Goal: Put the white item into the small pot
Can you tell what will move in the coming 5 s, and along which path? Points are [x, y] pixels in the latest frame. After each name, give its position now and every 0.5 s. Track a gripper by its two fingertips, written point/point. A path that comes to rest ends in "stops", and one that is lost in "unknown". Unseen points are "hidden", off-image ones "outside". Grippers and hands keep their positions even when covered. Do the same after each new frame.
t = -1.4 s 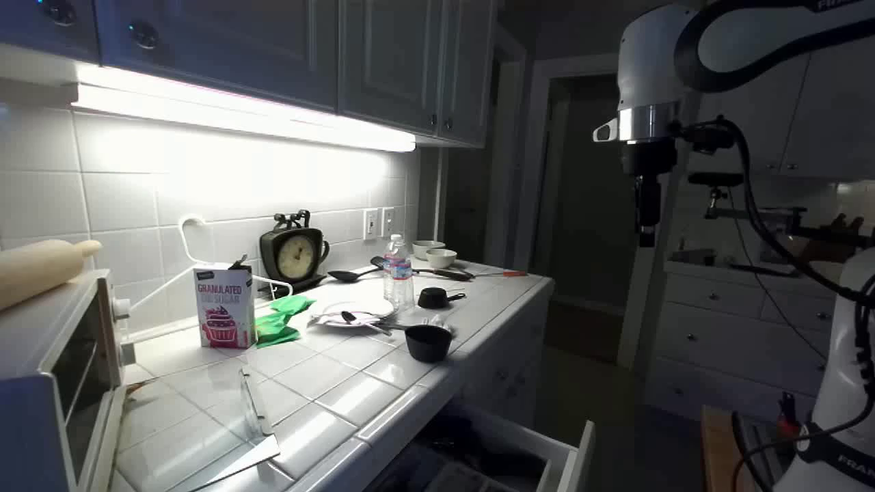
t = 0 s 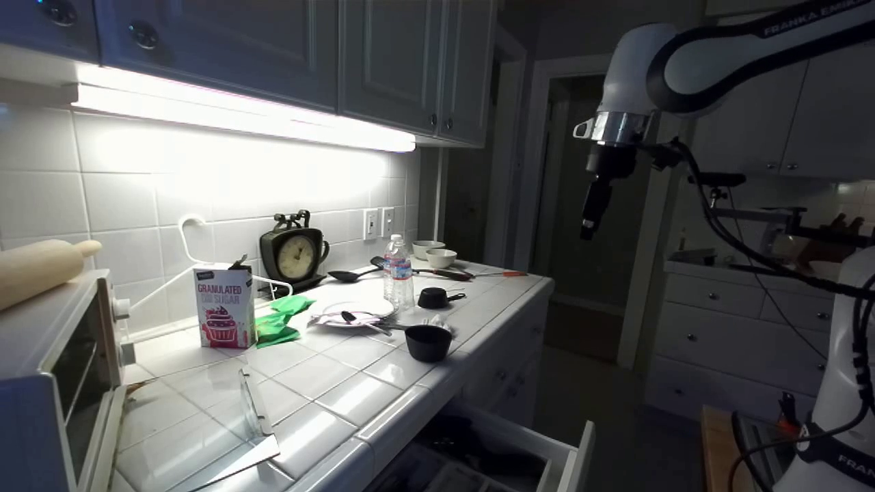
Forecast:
gripper: [591, 229]/[584, 238] [584, 235]/[575, 243] [584, 254]/[561, 261] [549, 274]/[522, 282] [544, 282]/[515, 292] [524, 282]/[495, 288] [499, 293]/[472, 296] [496, 294]/[469, 297] [479, 299]/[455, 304] [464, 305]/[442, 312] [458, 307]/[434, 313]

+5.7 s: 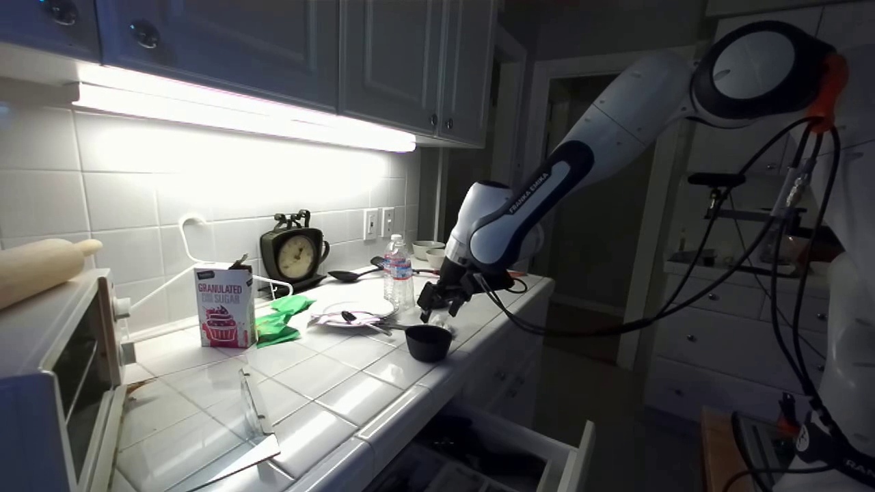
crumpled white tissue: [439, 325] [441, 326] [443, 327] [444, 327] [444, 327] [445, 327] [446, 315] [444, 301] [440, 302] [436, 311] [435, 316]
gripper: [451, 314]/[424, 320] [450, 319]/[433, 323] [445, 324]/[435, 327] [449, 323]/[434, 328] [456, 323]/[432, 331] [448, 327]/[437, 331] [444, 322]/[442, 323] [442, 299]/[439, 300] [435, 302]/[432, 303] [430, 311]/[428, 312] [428, 316]/[426, 317]

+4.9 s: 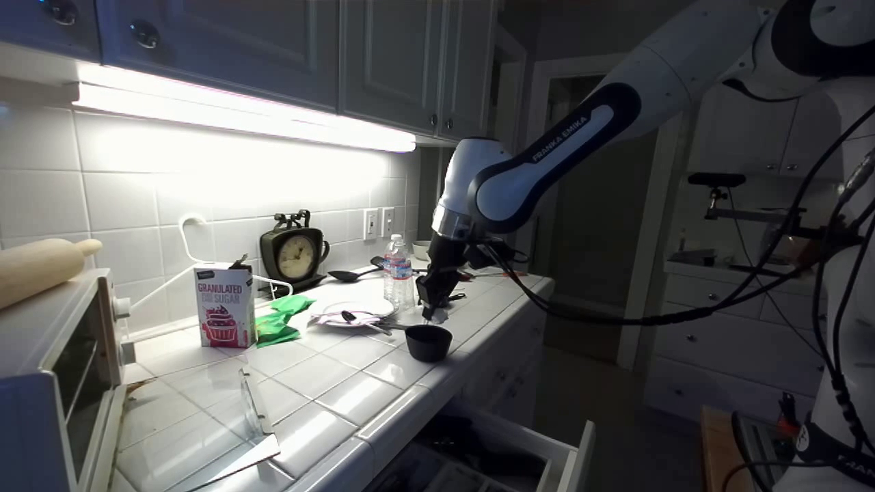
crumpled white tissue: [435, 314] [433, 323] [434, 324] [435, 325] [433, 326] [432, 330] [432, 333] [432, 334] [432, 335] [432, 333] [435, 321]
gripper: [430, 315]/[427, 316] [427, 322]/[425, 323] [434, 328]/[432, 329] [434, 328]/[432, 329] [427, 323]/[424, 325] [425, 329]/[423, 330] [427, 332]/[425, 334] [430, 336]/[428, 337] [429, 335]/[427, 336] [428, 333]/[426, 334] [428, 319]/[425, 320]

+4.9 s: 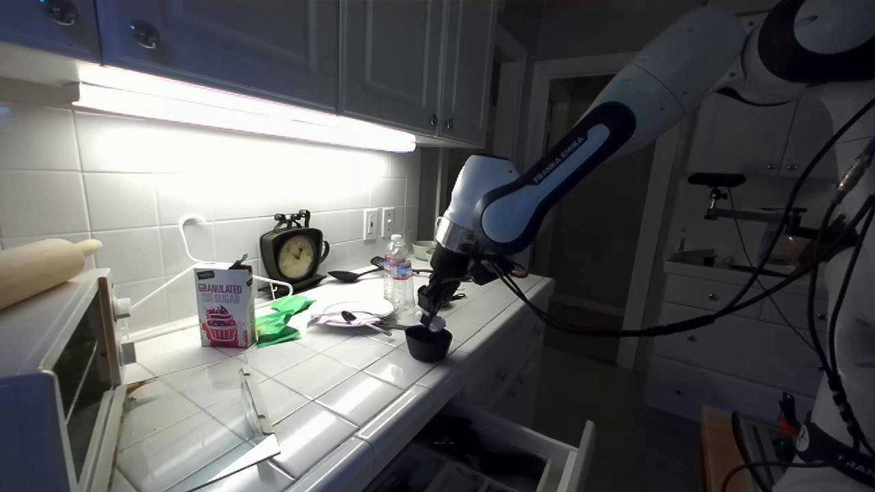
crumpled white tissue: [433, 324] [446, 302] [466, 302] [482, 306] [489, 297] [478, 296] [466, 295] [449, 308] [443, 313] stops
gripper: [427, 322]/[425, 323] [441, 300]/[439, 301] [462, 303]/[459, 304] [475, 305]/[463, 312] [483, 298]/[462, 311] [484, 298]/[462, 312] [460, 296]/[435, 305] [443, 308]/[414, 314] [443, 319]/[409, 318] [439, 318]/[403, 313] [438, 317]/[401, 310]

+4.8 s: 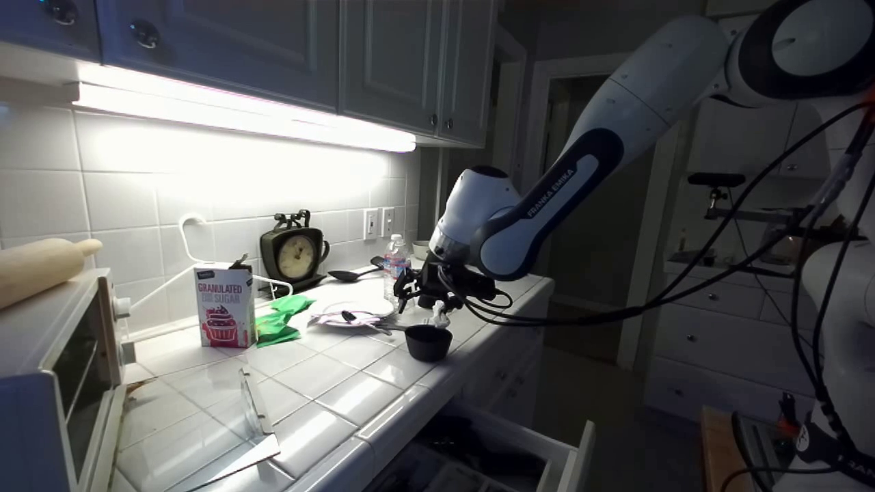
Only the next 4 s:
crumpled white tissue: [439, 317] [440, 320] [441, 323] [444, 330] [448, 340] stops
gripper: [437, 317]/[401, 310] [440, 320]/[403, 314] [440, 324]/[403, 317] [442, 327]/[405, 321] [446, 326]/[409, 322] [454, 324]/[417, 323] [457, 316]/[420, 316] [473, 283]/[442, 292] [477, 261]/[457, 273]

